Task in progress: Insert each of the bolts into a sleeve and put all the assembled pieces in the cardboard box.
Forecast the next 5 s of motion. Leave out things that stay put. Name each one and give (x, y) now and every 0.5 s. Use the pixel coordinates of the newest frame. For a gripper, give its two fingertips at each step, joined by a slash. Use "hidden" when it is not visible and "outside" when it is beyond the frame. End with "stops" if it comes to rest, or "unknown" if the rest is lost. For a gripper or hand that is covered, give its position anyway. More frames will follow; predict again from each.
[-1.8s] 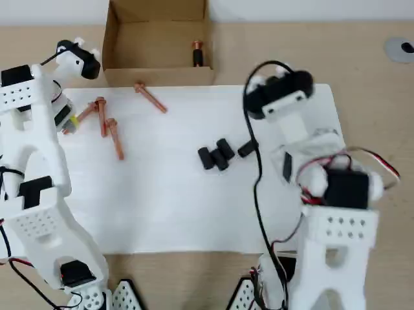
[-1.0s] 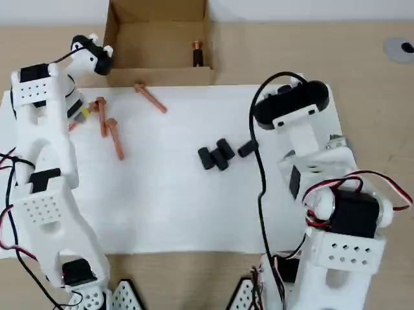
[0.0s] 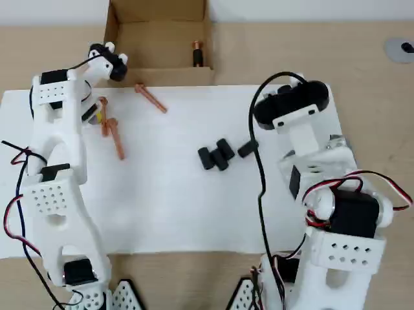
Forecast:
copper bolt: (83, 119) (77, 106) (72, 102) (69, 131) (72, 155) (80, 165) stops
left gripper: (84, 111)/(93, 118) (79, 97)/(88, 102) (73, 91)/(82, 94) (65, 117)/(74, 118) (66, 141)/(75, 140) (74, 153)/(83, 152) stops
right gripper: (291, 168)/(321, 154) (288, 166)/(318, 153) (278, 161)/(307, 148) (240, 141)/(267, 128) (209, 134)/(234, 121) (193, 147)/(219, 132) (190, 159)/(216, 142) (187, 166)/(214, 149) (192, 166)/(214, 152) (196, 165)/(211, 155) (197, 165)/(209, 156)

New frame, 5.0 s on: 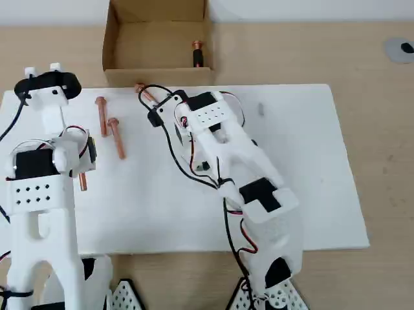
copper bolt: (80, 166) (76, 166) (63, 154) (50, 133) (80, 122) (112, 138) (122, 154) (129, 161) (129, 162) (133, 159) (133, 149)
black sleeve: (203, 160) hidden hidden hidden (140, 160) (142, 163) stops
left gripper: (74, 154)/(83, 153) (71, 151)/(80, 150) (52, 137)/(66, 134) (35, 118)/(50, 113) (65, 107)/(80, 103) (96, 123)/(113, 120) (107, 139)/(124, 140) (116, 146)/(134, 152) (114, 149)/(133, 152) (120, 146)/(137, 150) (120, 137)/(138, 140)
right gripper: (197, 165)/(209, 156) (190, 141)/(201, 132) (199, 125)/(213, 115) (178, 156)/(191, 146) (147, 167)/(160, 155) (134, 168)/(146, 154) (136, 170)/(148, 156) stops

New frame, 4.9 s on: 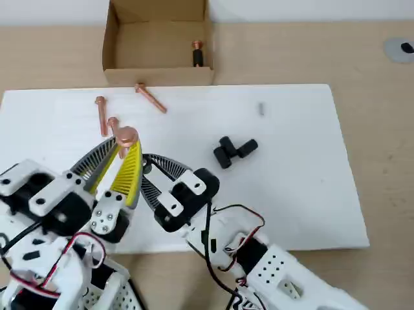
copper bolt: (133, 150) (133, 148) (133, 146) (133, 145) (134, 147) (135, 148) (142, 158) (151, 170) (150, 169) (164, 141) (184, 95)
black sleeve: (144, 165) (145, 164) (145, 164) (146, 164) (146, 164) (146, 165) (147, 165) (150, 172) (149, 170) (164, 142) (185, 95)
left gripper: (120, 137)/(138, 141) (120, 135)/(138, 139) (121, 133)/(138, 137) (122, 132)/(138, 135) (122, 135)/(139, 137) (123, 137)/(139, 140) (132, 148)/(147, 151) (142, 163)/(156, 167) (124, 159)/(152, 165) (105, 159)/(139, 165) (93, 151)/(131, 158)
right gripper: (137, 170)/(149, 156) (138, 170)/(149, 155) (138, 170)/(150, 155) (138, 169)/(150, 154) (139, 170)/(150, 155) (139, 171)/(151, 156) (140, 171)/(152, 156) (143, 173)/(156, 158) (143, 172)/(155, 156) (157, 144)/(170, 131) (176, 98)/(192, 88)

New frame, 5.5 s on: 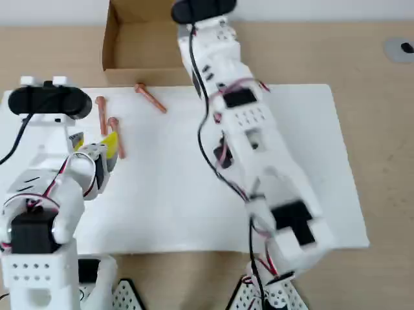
copper bolt: (190, 42) (189, 50) (186, 58) (178, 61) (169, 64) (162, 67) hidden hidden hidden hidden hidden
left gripper: (83, 132)/(116, 132) (84, 141)/(116, 140) (85, 148)/(116, 147) (83, 151)/(114, 150) (81, 154)/(111, 152) (74, 156)/(103, 152) (56, 118)/(81, 110) (68, 105)/(89, 92) (82, 114)/(102, 99) (86, 116)/(106, 101) (92, 113)/(108, 104)
right gripper: (183, 45)/(197, 39) (183, 53)/(197, 48) (183, 60)/(197, 55) (184, 63)/(202, 56) (186, 65)/(207, 58) (189, 64)/(214, 56) (200, 64)/(227, 55) (226, 83)/(258, 73) (244, 118)/(280, 109) (251, 158)/(288, 152) (253, 158)/(290, 153)

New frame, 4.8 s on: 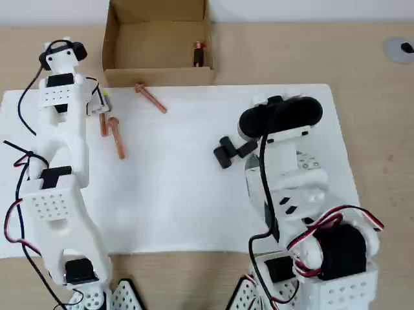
copper bolt: (102, 116) (103, 116) (86, 114) (70, 123) (78, 150) (71, 161) (63, 167) stops
copper bolt: (117, 137) (117, 137) (125, 136) stops
black sleeve: (223, 158) (223, 158) (223, 158) (223, 158) (223, 158) (223, 158) (223, 158) (223, 158) (218, 161) (196, 180) (179, 194)
black sleeve: (248, 149) (248, 149) (248, 149) (248, 149) hidden hidden (248, 149) (248, 149) (248, 148) (251, 149) (255, 153)
left gripper: (89, 114)/(107, 101) (98, 112)/(108, 108) (80, 106)/(90, 103) (63, 110)/(73, 107) (71, 142)/(84, 139) (64, 153)/(77, 150) (56, 159)/(67, 155) stops
right gripper: (252, 158)/(290, 153) (253, 158)/(290, 153) (253, 158)/(290, 153) (241, 148)/(275, 145) (223, 146)/(252, 137) (217, 142)/(245, 130) (214, 139)/(241, 126) (214, 144)/(240, 132) (217, 147)/(240, 135) (226, 149)/(244, 139) (232, 143)/(244, 135)

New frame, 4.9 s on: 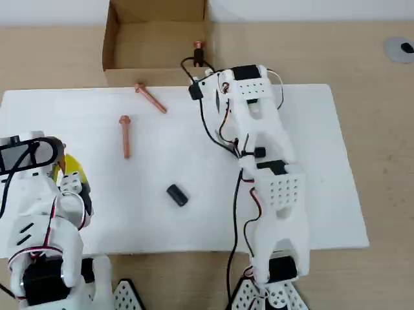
copper bolt: (63, 167) (63, 167) (55, 149) (48, 131) (81, 122) (114, 137) (128, 151) (116, 149) (110, 146) (115, 143) (132, 148)
black sleeve: (177, 195) (185, 189) (186, 188) (187, 187) hidden hidden hidden hidden hidden hidden hidden
black sleeve: hidden (234, 127) hidden hidden (177, 142) (151, 165) (145, 170) (144, 170) (144, 170) (144, 167) (144, 167)
left gripper: (56, 158)/(67, 154) (56, 158)/(67, 154) (46, 139)/(58, 134) (37, 120)/(49, 115) (70, 110)/(83, 105) (102, 128)/(120, 125) (116, 142)/(133, 142) (104, 141)/(119, 138) (97, 140)/(113, 136) (101, 138)/(118, 135) (119, 143)/(136, 141)
right gripper: (234, 146)/(245, 138) (226, 130)/(239, 121) (194, 111)/(208, 101) (197, 139)/(212, 129) (176, 148)/(191, 138) (143, 170)/(156, 157) (138, 176)/(149, 162) (137, 176)/(149, 162) (136, 175)/(149, 161) (136, 172)/(148, 158) (137, 172)/(149, 158)

